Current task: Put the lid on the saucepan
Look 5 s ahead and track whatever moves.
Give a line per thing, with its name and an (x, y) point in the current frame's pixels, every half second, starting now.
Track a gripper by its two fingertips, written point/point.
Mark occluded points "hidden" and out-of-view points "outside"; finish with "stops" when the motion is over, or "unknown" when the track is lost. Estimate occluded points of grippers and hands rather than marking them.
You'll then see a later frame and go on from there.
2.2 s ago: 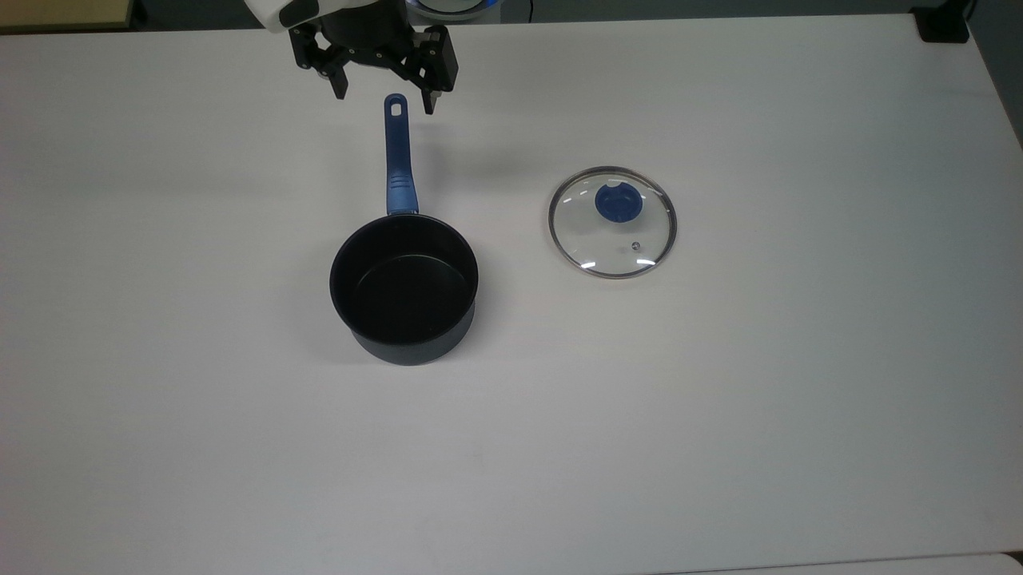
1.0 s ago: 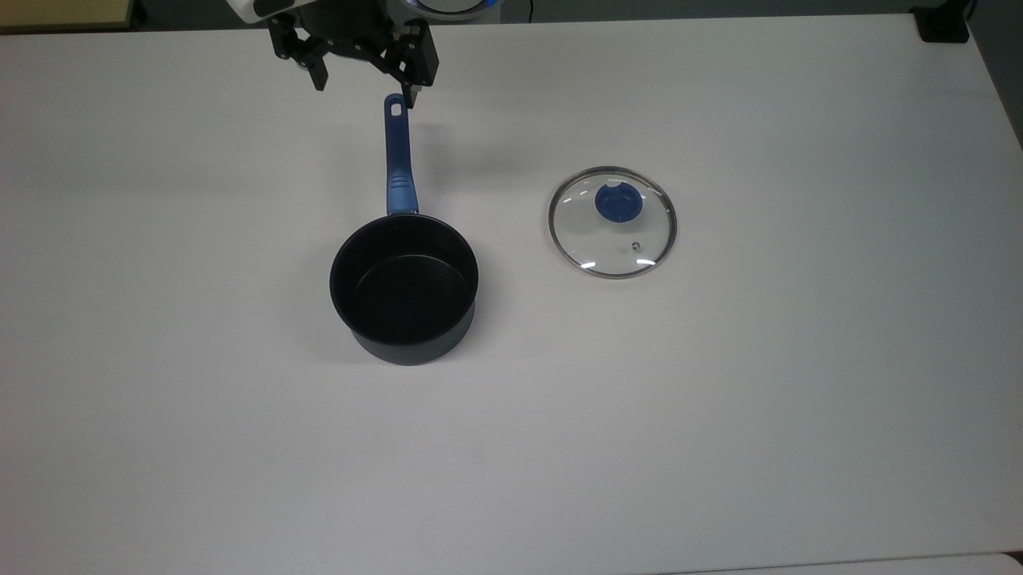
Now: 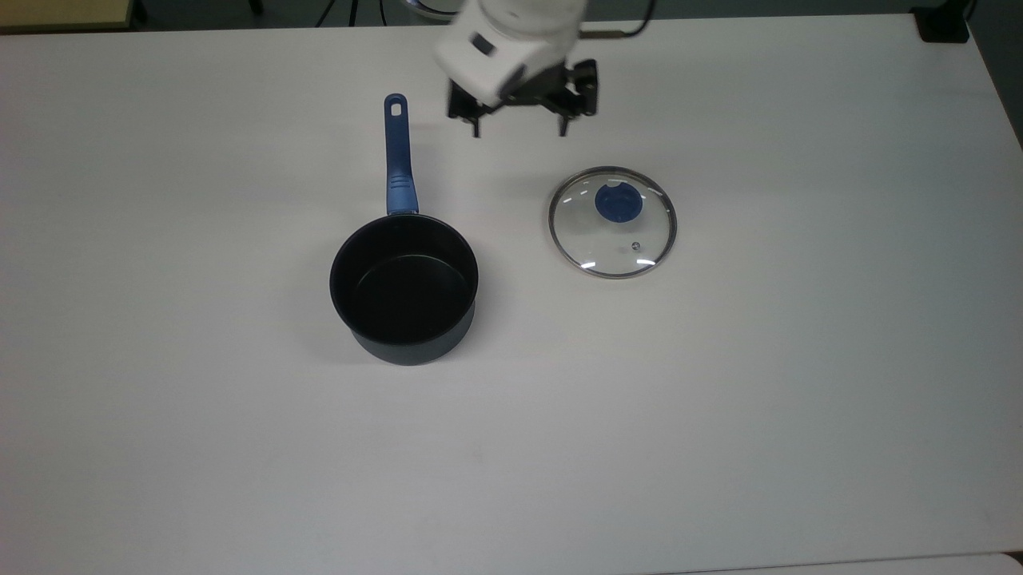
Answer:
glass lid with blue knob: (612, 222) (612, 222) (610, 227) (609, 232) (609, 233) (608, 233) (608, 223) (608, 194) (562, 185) (484, 202) (417, 217)
robot gripper: (476, 136)/(563, 136) (540, 168)/(616, 164) (569, 200)/(637, 196) (575, 216)/(642, 213) (581, 221)/(645, 219) (586, 222)/(641, 220) (589, 213)/(641, 210) (587, 181)/(643, 179) (536, 167)/(595, 167) (454, 182)/(515, 185) (383, 197)/(446, 203)

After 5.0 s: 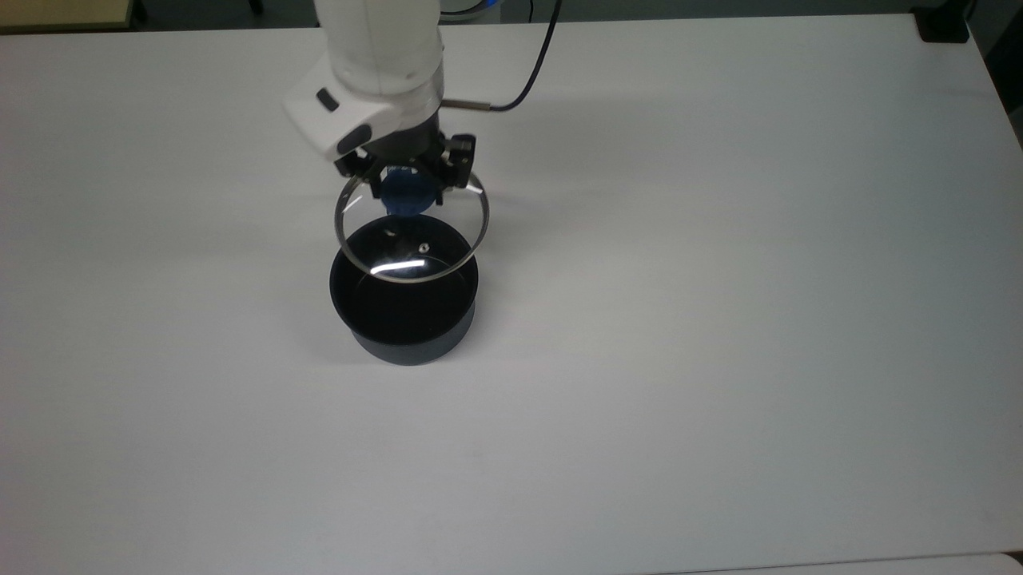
glass lid with blue knob: (411, 219) (406, 258) (409, 270) (410, 277) (410, 280) (407, 283) stops
robot gripper: (377, 198)/(440, 204) (375, 236)/(436, 242) (378, 250)/(437, 256) (380, 257)/(439, 263) (379, 261)/(438, 267) (375, 264)/(434, 271) (365, 265)/(424, 272) (357, 264)/(431, 273) (347, 225)/(429, 239) (334, 180)/(424, 198) (312, 149)/(403, 168)

